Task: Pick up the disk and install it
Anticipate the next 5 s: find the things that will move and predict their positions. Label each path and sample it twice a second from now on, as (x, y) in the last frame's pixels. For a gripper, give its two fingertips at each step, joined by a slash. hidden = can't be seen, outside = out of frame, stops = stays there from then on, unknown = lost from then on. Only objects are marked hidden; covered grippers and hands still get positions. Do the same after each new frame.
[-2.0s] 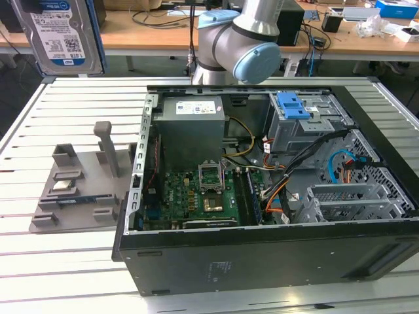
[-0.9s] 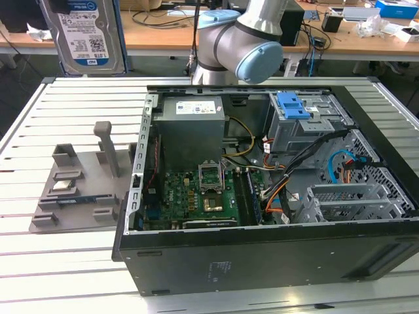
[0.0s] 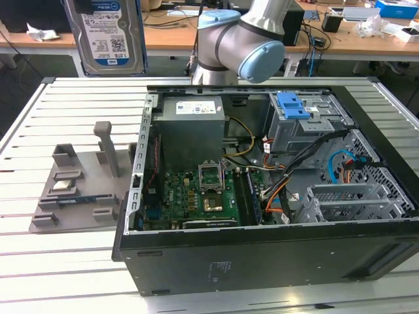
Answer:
hard disk in blue caddy: (106, 31) (113, 31) (122, 31) (128, 31) (135, 31) (145, 32) (155, 32) (166, 32) (175, 32) (184, 32) (192, 32)
gripper: (86, 4)/(82, 10) (94, 4)/(90, 10) (104, 4)/(101, 10) (110, 4)/(108, 10) (117, 4)/(115, 10) (127, 5)/(125, 10) (140, 5)/(138, 10) (149, 5)/(148, 10) (158, 5)/(158, 11) (167, 5)/(167, 11) (176, 5)/(176, 11)

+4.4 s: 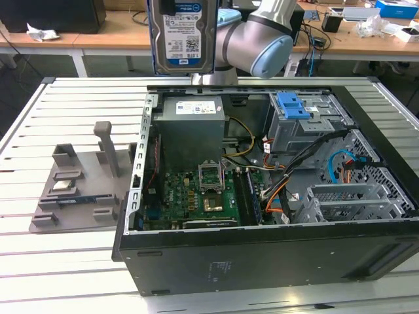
hard disk in blue caddy: (182, 32) (190, 32) (199, 32) (207, 32) (216, 32) (226, 32) (236, 32) (245, 32) (255, 32) (264, 33) (273, 33)
gripper: (164, 5)/(164, 11) (175, 5)/(175, 11) (182, 6)/(183, 11) (191, 6)/(192, 11) (200, 6)/(201, 11) (209, 6)/(211, 12) (220, 6)/(223, 12) (231, 7)/(234, 12) (241, 7)/(245, 12) (251, 7)/(255, 13) (260, 7)/(264, 13)

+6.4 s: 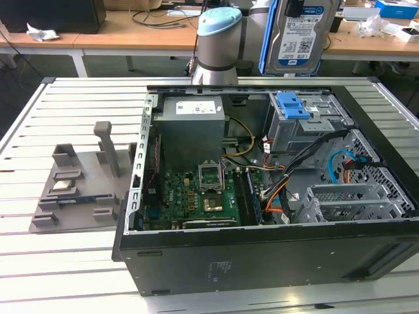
hard disk in blue caddy: (299, 33) (309, 33) (320, 33) (330, 33) (335, 34) (340, 35) (345, 39) (349, 42) (352, 45) (355, 48) (357, 50)
gripper: (286, 8)/(292, 14) (295, 8)/(301, 14) (307, 9)/(314, 14) (318, 9)/(325, 14) (327, 9)/(334, 15) (328, 10)/(335, 15) (333, 14)/(341, 20) (336, 17)/(344, 23) (339, 19)/(347, 25) (341, 21)/(350, 28) (344, 24)/(353, 30)

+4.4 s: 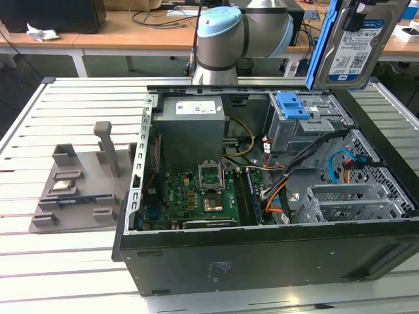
hard disk in blue caddy: (354, 47) (357, 49) (359, 52) (361, 54) (364, 56) (366, 58) (370, 62) (374, 65) (378, 70) (382, 75) (392, 86)
gripper: (341, 21)/(349, 27) (343, 23)/(352, 30) (345, 25)/(355, 32) (348, 27)/(357, 34) (350, 29)/(360, 36) (352, 31)/(362, 38) (355, 33)/(365, 41) (359, 37)/(370, 45) (363, 41)/(375, 50) (369, 46)/(381, 55) (380, 56)/(393, 66)

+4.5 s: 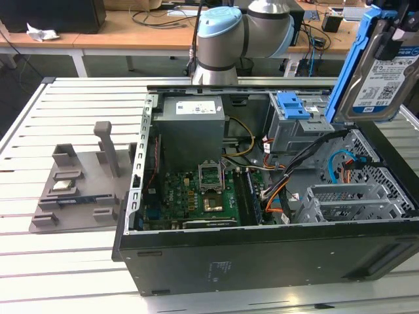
hard disk in blue caddy: (382, 75) (392, 86) (399, 95) (406, 104) (408, 107) (410, 112) (412, 118) (403, 127) (394, 135) (387, 142) (381, 148)
gripper: (369, 46)/(381, 55) (380, 56)/(393, 66) (390, 65)/(405, 76) (398, 71)/(413, 84) (400, 74)/(416, 89) (402, 78)/(416, 92) (409, 88)/outside (403, 97)/(418, 113) (392, 106)/(406, 123) (381, 114)/(394, 130) (375, 120)/(387, 136)

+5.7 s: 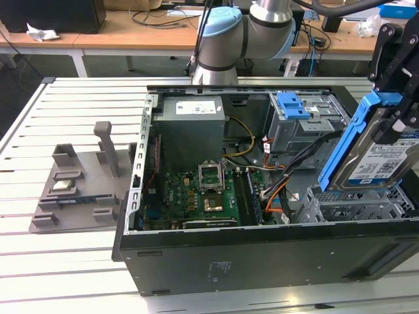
hard disk in blue caddy: (375, 148) (375, 148) (375, 148) (374, 149) (371, 152) (369, 154) (367, 156) (365, 158) (363, 161) (361, 164) (360, 166)
gripper: (369, 122)/(380, 138) (369, 122)/(380, 138) (369, 122)/(380, 138) (368, 123)/(380, 139) (367, 126)/(378, 142) (365, 128)/(376, 144) (362, 131)/(373, 147) (360, 134)/(370, 150) (358, 137)/(368, 153) (357, 139)/(367, 155) (355, 142)/(365, 158)

